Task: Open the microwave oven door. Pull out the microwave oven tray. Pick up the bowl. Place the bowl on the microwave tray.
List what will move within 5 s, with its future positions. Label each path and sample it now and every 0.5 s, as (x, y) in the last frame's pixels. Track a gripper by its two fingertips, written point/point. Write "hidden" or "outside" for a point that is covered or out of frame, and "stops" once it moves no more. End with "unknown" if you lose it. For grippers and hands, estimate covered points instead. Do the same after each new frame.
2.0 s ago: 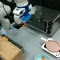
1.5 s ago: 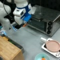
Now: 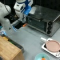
oven door with glass window: (36, 23) (36, 23) (36, 23) (36, 23) (36, 23) (36, 23) (36, 23) (35, 24) (35, 25) (34, 27) (32, 29)
gripper: (25, 16)/(29, 10) (27, 13)/(32, 8) (29, 12)/(34, 6) (31, 13)/(36, 7) (33, 14)/(37, 9) (33, 15)/(38, 10) (34, 17)/(38, 11) (33, 18)/(37, 12) (31, 21)/(34, 15) (31, 24)/(34, 18) (29, 29)/(32, 22)

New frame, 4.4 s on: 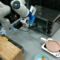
oven door with glass window: (34, 26) (33, 29) (32, 31) (31, 33) stops
gripper: (31, 23)/(34, 17) (30, 28)/(32, 21) (29, 32)/(31, 24) (28, 35)/(30, 27) (28, 33)/(30, 25) (31, 29)/(30, 22) (32, 28)/(30, 21) (33, 27)/(31, 21) (34, 27)/(31, 21) (35, 26)/(33, 20) (37, 26)/(34, 20)

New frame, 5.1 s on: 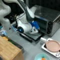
metal oven tray: (40, 23) (40, 23) (40, 23) (40, 23) (40, 23) (40, 23) (40, 23) (39, 23) (38, 24) (38, 25) (37, 25)
gripper: (37, 26)/(34, 20) (37, 27)/(35, 21) (38, 26)/(35, 20) (38, 26)/(36, 20) (38, 25)/(36, 21) (37, 24)/(37, 23) (37, 24)/(37, 23) (36, 25)/(36, 24) (35, 26)/(34, 25) (34, 27)/(34, 26) (34, 28)/(33, 26)

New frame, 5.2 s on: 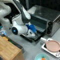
gripper: (33, 28)/(33, 27) (33, 28)/(32, 27) (33, 30)/(32, 26) (34, 31)/(31, 25) (32, 32)/(31, 25) (31, 31)/(30, 24) (29, 29)/(30, 22) (28, 28)/(29, 20) (28, 27)/(31, 20) (28, 28)/(32, 22) (30, 31)/(34, 24)

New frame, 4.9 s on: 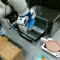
gripper: (29, 30)/(33, 23) (32, 32)/(36, 25) (31, 32)/(36, 26) (31, 33)/(36, 26) (31, 33)/(36, 26) (30, 33)/(36, 26) (30, 32)/(36, 26) (30, 35)/(36, 29) (30, 40)/(36, 33) (33, 46)/(38, 38) (30, 53)/(37, 45)

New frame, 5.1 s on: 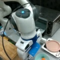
light teal bowl with toy carrot: (42, 59) (42, 59) (42, 59) (42, 59) (42, 59) (42, 59) (42, 59) (43, 59) (43, 59) (42, 54) (42, 47)
gripper: (29, 55)/(36, 47) outside/(38, 55) outside/(39, 58) outside outside outside outside outside outside outside (37, 58)/(37, 58)

